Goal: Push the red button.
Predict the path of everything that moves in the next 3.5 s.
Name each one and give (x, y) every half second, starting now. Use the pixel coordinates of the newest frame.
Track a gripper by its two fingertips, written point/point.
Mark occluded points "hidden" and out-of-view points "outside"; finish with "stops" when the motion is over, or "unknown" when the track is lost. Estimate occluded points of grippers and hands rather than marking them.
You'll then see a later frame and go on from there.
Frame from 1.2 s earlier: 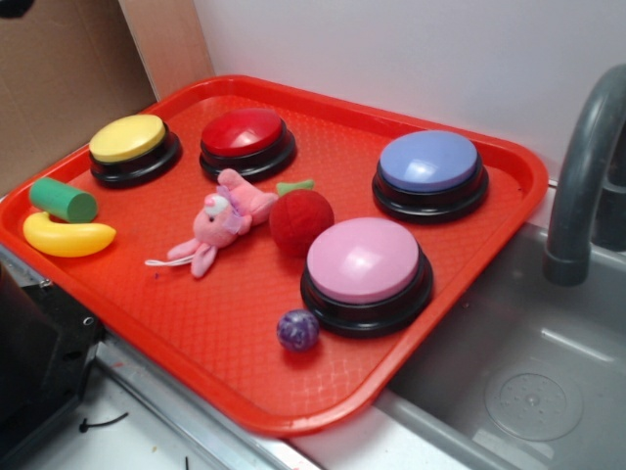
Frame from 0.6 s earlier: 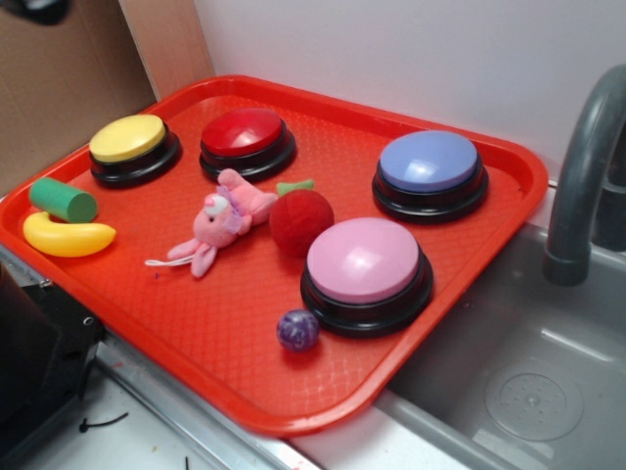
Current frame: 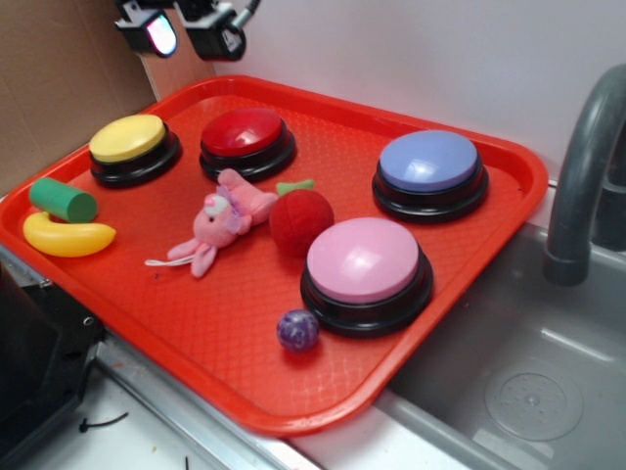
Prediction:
robot's right gripper: (173, 58)/(228, 59) (197, 109)/(250, 114) (216, 122)/(266, 131) (197, 108)/(247, 122) (158, 68)/(210, 80) (133, 46)/(185, 56) (115, 30)/(168, 40) (93, 17)/(150, 27)

